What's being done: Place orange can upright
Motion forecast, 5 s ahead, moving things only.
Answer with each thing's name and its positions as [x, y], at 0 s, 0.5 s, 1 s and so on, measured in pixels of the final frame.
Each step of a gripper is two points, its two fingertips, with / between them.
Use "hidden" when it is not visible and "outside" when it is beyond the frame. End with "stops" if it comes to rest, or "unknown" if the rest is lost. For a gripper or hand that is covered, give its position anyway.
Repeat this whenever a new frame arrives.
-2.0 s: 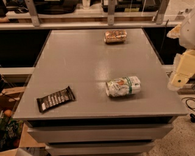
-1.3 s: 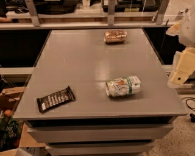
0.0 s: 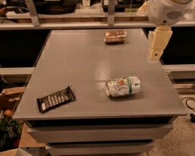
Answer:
robot gripper: [152, 62]/[137, 13] [145, 58]/[132, 11] [136, 52]/[123, 7] [127, 46]/[115, 5] [119, 42]/[110, 5] [118, 42]/[109, 6] [118, 44]/[110, 7] [116, 45]/[108, 10] [115, 46]/[107, 12] [113, 47]/[105, 15] [113, 48]/[104, 17]

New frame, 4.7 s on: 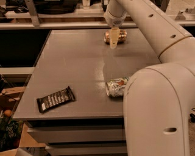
orange can: [115, 37] [115, 37] [115, 37] [115, 37] [115, 37] [116, 37] [117, 37] [118, 33] [117, 29] [113, 27] [105, 26]
robot gripper: [113, 48]/[104, 16] [113, 49]/[104, 18] [113, 49]/[105, 19] [113, 50]/[106, 21] [113, 50]/[107, 22] [113, 47]/[108, 27] [112, 44]/[110, 31] [113, 40]/[111, 27] [112, 36]/[109, 23] [108, 34]/[106, 21] [102, 34]/[99, 20]

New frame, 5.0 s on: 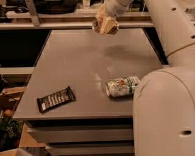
orange can: [105, 26] [101, 26] [98, 28] [97, 31] [95, 34] [92, 37] [90, 40] [88, 40] [85, 42] [83, 44] [82, 47]
robot gripper: [102, 34]/[99, 20] [98, 33]/[94, 19] [95, 35]/[92, 21] [93, 38]/[90, 24] [91, 41]/[88, 26] [88, 43]/[85, 28] [85, 46]/[83, 31] [82, 45]/[82, 30] [79, 45]/[80, 31] [77, 47]/[78, 33] [75, 49]/[77, 35]

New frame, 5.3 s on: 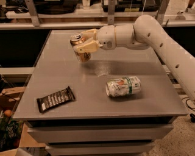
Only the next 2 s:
robot gripper: [75, 50]/[77, 36] [75, 50]/[77, 37] [75, 50]/[77, 37] [76, 53]/[79, 36] [79, 59]/[85, 31]

